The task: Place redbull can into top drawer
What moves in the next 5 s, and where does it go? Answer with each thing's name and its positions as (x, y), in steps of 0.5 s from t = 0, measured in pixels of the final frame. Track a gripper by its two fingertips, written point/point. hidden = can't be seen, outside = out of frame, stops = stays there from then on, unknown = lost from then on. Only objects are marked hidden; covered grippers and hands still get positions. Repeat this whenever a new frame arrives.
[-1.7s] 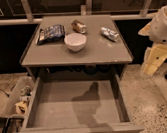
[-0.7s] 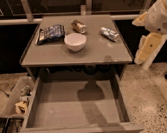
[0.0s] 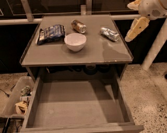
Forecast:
silver and blue Red Bull can: (109, 34) (109, 34) (109, 34) (109, 34) (109, 34) (109, 34) (109, 34) (108, 35) (108, 34) (110, 33) (115, 30)
robot gripper: (127, 41)/(127, 5) (121, 39)/(124, 7) (116, 38)/(122, 11) (112, 38)/(120, 17) (108, 41)/(116, 23) (105, 42)/(113, 27) (105, 42)/(112, 29) (106, 39)/(109, 32) (107, 38)/(109, 31) (110, 36)/(111, 29) (115, 33)/(116, 26)

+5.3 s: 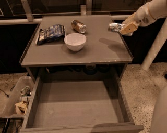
silver and blue Red Bull can: (121, 29) (129, 35) (135, 46) (134, 63) (127, 82) (126, 84) (118, 86) (108, 89) (99, 92) (92, 98) (89, 101)
robot gripper: (120, 32)/(122, 24) (129, 39)/(130, 30) (137, 50)/(137, 40) (136, 69)/(136, 57) (131, 87)/(127, 75) (130, 89)/(126, 77) (121, 90)/(118, 79) (111, 94)/(109, 83) (100, 97)/(100, 87) (94, 104)/(93, 93) (91, 105)/(91, 96)

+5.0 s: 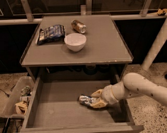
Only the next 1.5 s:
robot gripper: (91, 105)/(91, 96) (91, 107)/(91, 96) (91, 109)/(91, 96) (91, 110)/(91, 96)

